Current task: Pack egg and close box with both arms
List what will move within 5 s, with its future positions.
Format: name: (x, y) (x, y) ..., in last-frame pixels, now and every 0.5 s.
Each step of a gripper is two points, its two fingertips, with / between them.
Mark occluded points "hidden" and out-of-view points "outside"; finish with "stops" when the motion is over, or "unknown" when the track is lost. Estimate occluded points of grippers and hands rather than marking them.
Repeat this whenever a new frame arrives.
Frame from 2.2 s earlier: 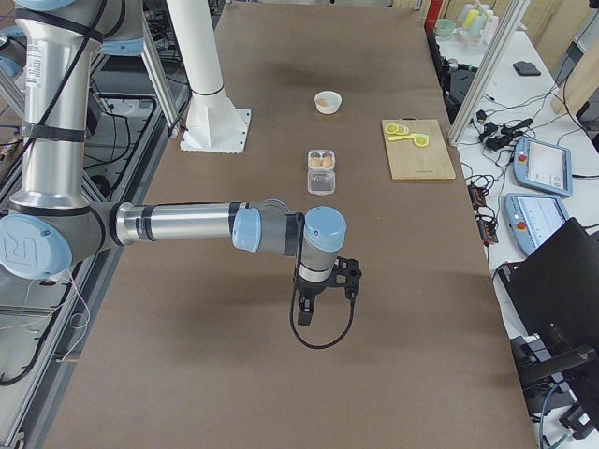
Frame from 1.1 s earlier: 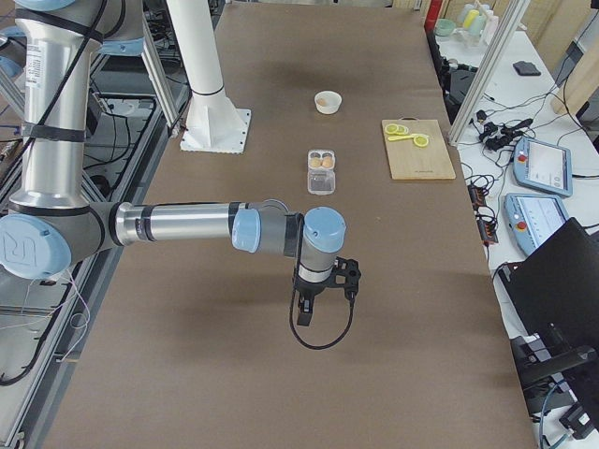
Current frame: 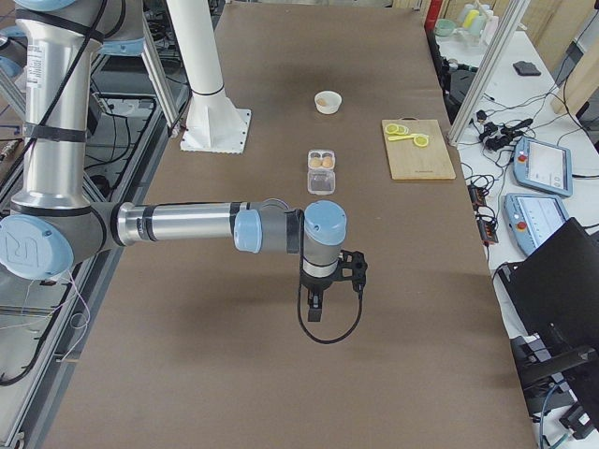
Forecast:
robot's left gripper: outside/(353, 3) (380, 10)/(370, 17) (378, 37)/(366, 44) (357, 71)/(342, 76) (338, 89)/(322, 92) (326, 99)/(312, 101) (323, 100)/(310, 101) (328, 97)/(314, 98) (332, 98)/(319, 100) stops
robot's right gripper: (314, 285)/(315, 317) (325, 278)/(329, 310) (333, 272)/(339, 303) (333, 271)/(340, 302) stops

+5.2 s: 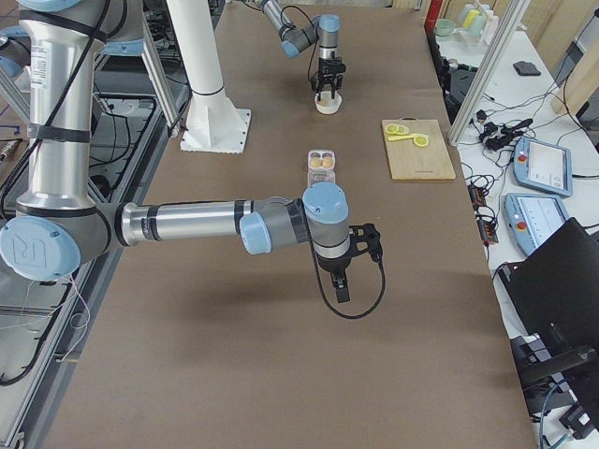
brown egg: (322, 102) (321, 102) (322, 102) (323, 102) (324, 102) (324, 105) (324, 108) (324, 113) (319, 123) (314, 133) (312, 141)
robot's left gripper: (331, 100)/(318, 102) (327, 103)/(315, 104) (326, 103)/(315, 105) (326, 104)/(315, 106) (326, 105)/(316, 106) (327, 102)/(319, 103) (328, 104)/(319, 105) (329, 114)/(319, 113) (318, 128)/(308, 128) (317, 135)/(306, 135) (321, 142)/(309, 143)

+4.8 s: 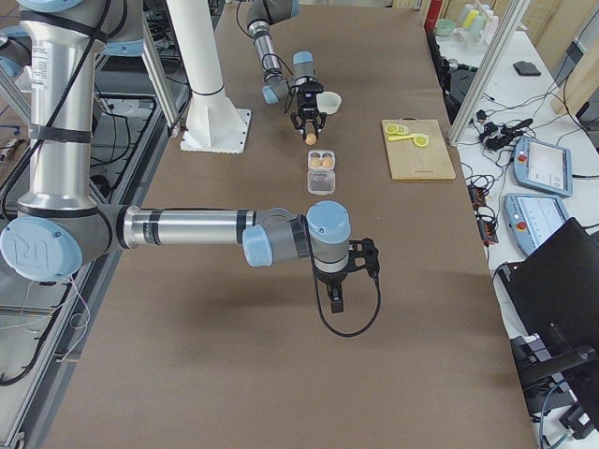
brown egg: (311, 139) (314, 143) (317, 146) (318, 147) (319, 148) (317, 149) (314, 150) stops

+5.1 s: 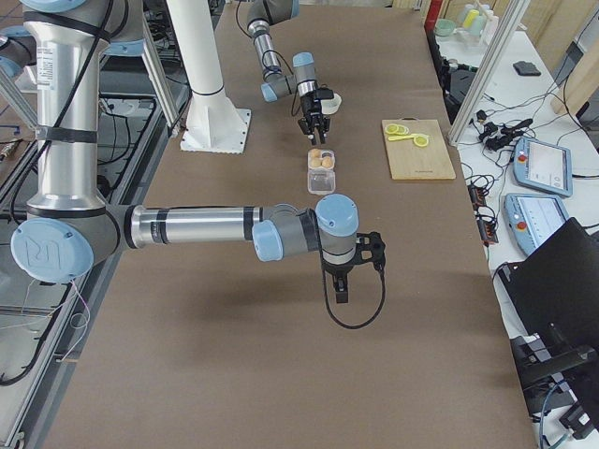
robot's right gripper: (337, 266)/(341, 297) (336, 263)/(339, 294) (334, 246)/(334, 277) (336, 237)/(334, 267) (338, 214)/(335, 241) (333, 191)/(330, 218) (331, 179)/(330, 203) (329, 181)/(328, 204) (327, 179)/(326, 201) (324, 185)/(323, 200) (322, 187)/(322, 201)

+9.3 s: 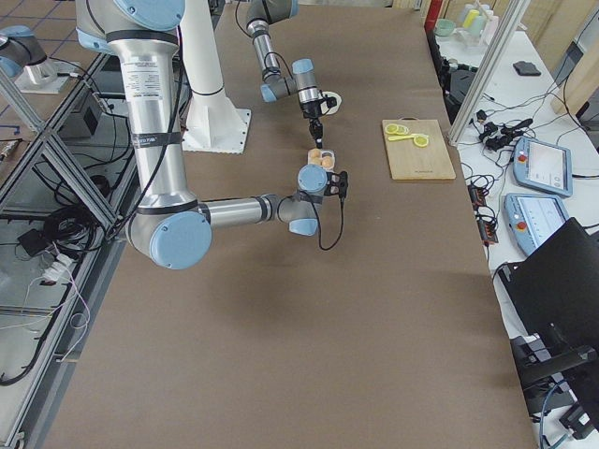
clear plastic egg box: (321, 172) (321, 171) (321, 170) (321, 169) (321, 168) (321, 167) (321, 166) (322, 164) (323, 163) (326, 162) (328, 162)
robot's right gripper: (319, 187)/(319, 192) (320, 187)/(320, 191) (321, 186)/(321, 188) (321, 183)/(321, 185) (321, 180)/(321, 182) (322, 175)/(322, 177) (323, 171)/(323, 173) (323, 167)/(323, 169) (324, 161)/(324, 163) (328, 153)/(328, 155) (329, 149)/(329, 151)

